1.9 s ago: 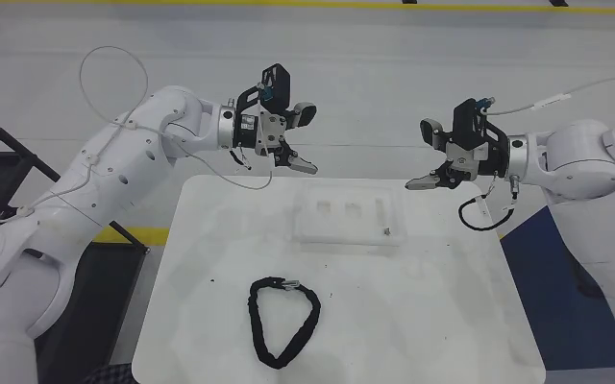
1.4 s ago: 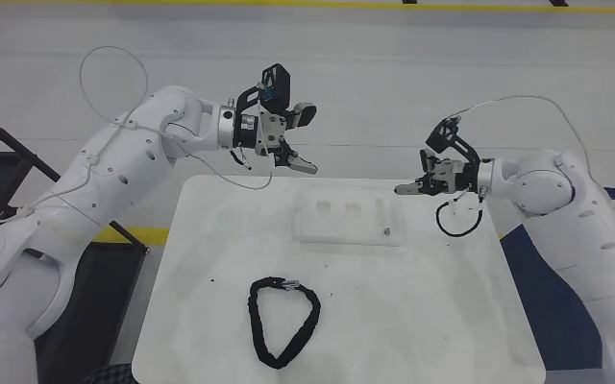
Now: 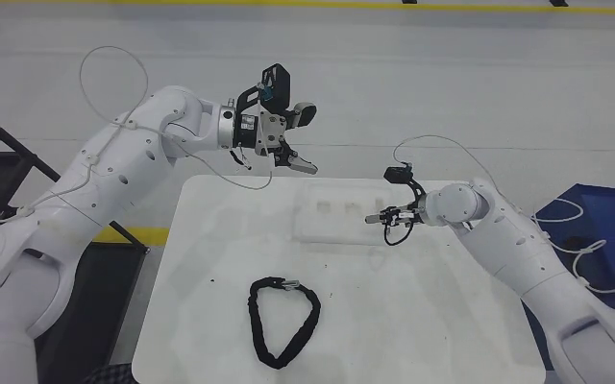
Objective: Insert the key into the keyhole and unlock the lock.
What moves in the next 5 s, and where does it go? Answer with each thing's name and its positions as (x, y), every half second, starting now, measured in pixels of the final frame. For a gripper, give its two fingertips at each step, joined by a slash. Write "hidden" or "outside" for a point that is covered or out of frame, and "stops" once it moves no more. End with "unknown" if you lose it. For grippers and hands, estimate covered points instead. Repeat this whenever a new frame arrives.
silver key: (387, 231) (387, 231) (386, 231) (384, 231) (384, 227) (386, 218) (388, 209) (390, 203) stops
robot's left gripper: (314, 111)/(315, 174) (314, 111)/(315, 174) (314, 111)/(315, 174) (314, 111)/(315, 174) (314, 111)/(315, 174) (314, 111)/(315, 174) (314, 111)/(315, 174) (314, 111)/(315, 174) (314, 111)/(315, 174) (306, 150)/(306, 206) (306, 196)/(300, 249)
robot's right gripper: (364, 221)/(400, 217) (360, 231)/(403, 229) (372, 233)/(391, 232) (376, 233)/(388, 233) (383, 233)/(384, 233) (386, 225)/(387, 225) (384, 211)/(385, 211) (394, 203)/(394, 203) stops

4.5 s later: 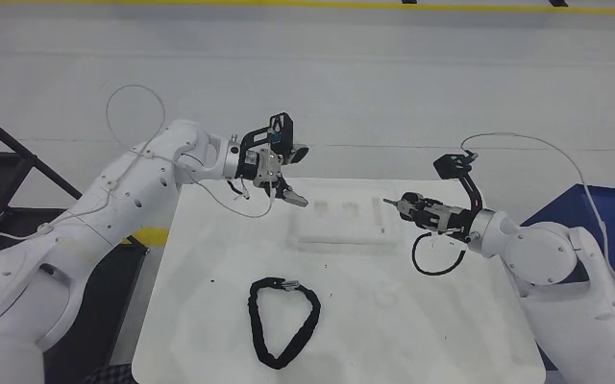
silver key: (393, 203) (393, 203) (393, 203) (393, 203) (393, 203) (393, 203) (393, 203) (393, 203) (385, 211) (370, 232) (369, 243)
black chain lock: (283, 320) (283, 320) (283, 320) (283, 320) (283, 320) (283, 320) (283, 320) (284, 319) (291, 303) (322, 270) (334, 261)
robot's left gripper: (306, 150)/(306, 206) (306, 196)/(300, 249) (300, 231)/(291, 282) (300, 233)/(291, 283) (293, 241)/(288, 294) (289, 255)/(279, 309) (293, 262)/(284, 308) (295, 283)/(295, 284) (308, 269)/(307, 270) (336, 249)/(335, 251) (346, 241)/(346, 243)
robot's right gripper: (395, 204)/(395, 203) (395, 204)/(395, 203) (395, 204)/(395, 203) (395, 204)/(395, 203) (395, 204)/(395, 203) (395, 204)/(395, 203) (395, 204)/(395, 203) (395, 204)/(395, 203) (392, 206)/(393, 206) (369, 235)/(370, 234) (371, 244)/(372, 243)

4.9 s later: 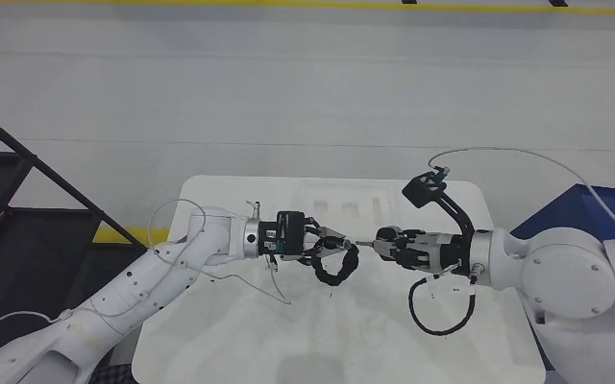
black chain lock: (334, 262) (334, 257) (344, 256) (354, 255) stops
robot's left gripper: (346, 242)/(346, 244) (346, 241)/(346, 243) (354, 236)/(354, 238) (363, 234)/(364, 236) stops
robot's right gripper: (371, 244)/(372, 244) (372, 243)/(373, 242) (381, 254)/(382, 253) (378, 247)/(379, 247) (381, 242)/(382, 242) (380, 242)/(381, 242) (380, 241)/(381, 241) (376, 242)/(377, 242) stops

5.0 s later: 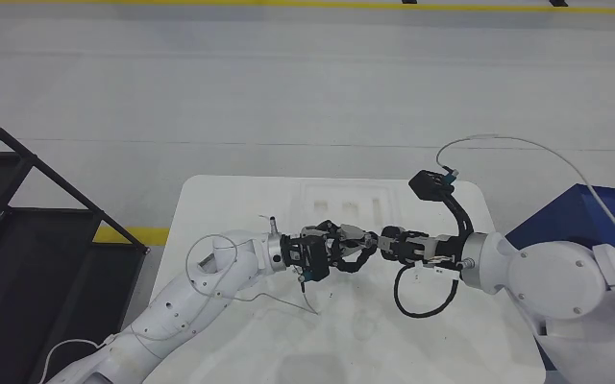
silver key: (377, 242) (375, 243) (374, 244) (373, 244) (370, 244) (369, 242) (367, 240) (362, 235) (366, 236) (370, 237) (373, 237)
robot's right gripper: (375, 241)/(376, 241) (373, 244)/(374, 244) (373, 244)/(374, 244) (372, 245)/(373, 245) (372, 243)/(373, 242) (369, 243)/(370, 243) (357, 239)/(380, 235) (355, 250)/(397, 210) (368, 276)/(400, 223) (370, 273)/(401, 217) (372, 276)/(395, 206)

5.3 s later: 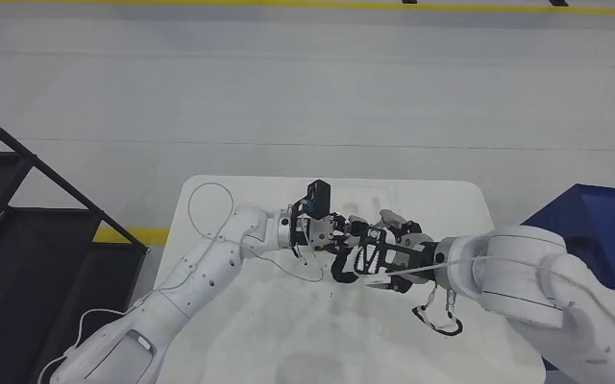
silver key: hidden hidden hidden (375, 241) (376, 240) (379, 241) (379, 239) (380, 239) (371, 221) (373, 223) (364, 215)
black chain lock: (355, 253) (357, 254) (356, 255) (357, 257) (358, 265) (363, 266) (360, 263) (359, 262) (354, 249) stops
robot's left gripper: (371, 232)/(371, 234) (373, 234)/(373, 236) (371, 239)/(371, 241) (372, 243)/(372, 245) (375, 246)/(375, 248) (377, 249)/(377, 251) (376, 246)/(376, 248) (373, 243)/(373, 245) (362, 227)/(362, 229) (365, 229)/(365, 232) (357, 222)/(357, 224)
robot's right gripper: (368, 291)/(383, 217) (369, 286)/(384, 214) (377, 273)/(382, 211) (380, 247)/(381, 230) (379, 236)/(379, 235) (380, 234)/(380, 233) (377, 236)/(378, 235) (374, 236)/(378, 230) (381, 266)/(408, 205) (360, 267)/(374, 222) (373, 237)/(373, 235)

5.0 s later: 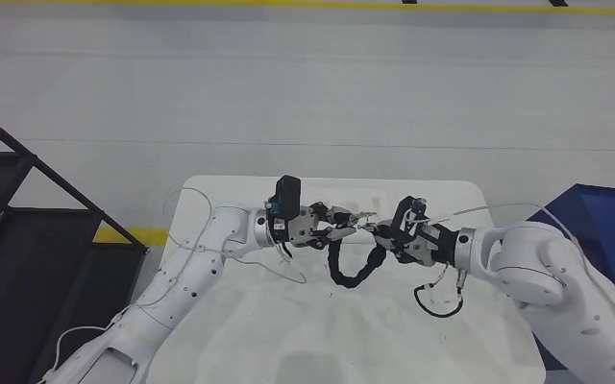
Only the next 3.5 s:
silver key: (364, 215) (332, 220) (337, 257) (343, 288) (347, 303) stops
black chain lock: (355, 251) (337, 253) (345, 274) (340, 280) stops
robot's left gripper: (357, 222)/(357, 224) (322, 222)/(322, 224) (325, 254)/(325, 256) (336, 256)/(331, 288) (334, 175)/(331, 234) (326, 120)/(327, 182) (325, 114)/(326, 176) (325, 114)/(326, 176)
robot's right gripper: (373, 237)/(373, 235) (374, 251)/(374, 250) (368, 273)/(384, 225) (381, 275)/(396, 214) (395, 245)/(404, 183) (411, 206)/(420, 144) stops

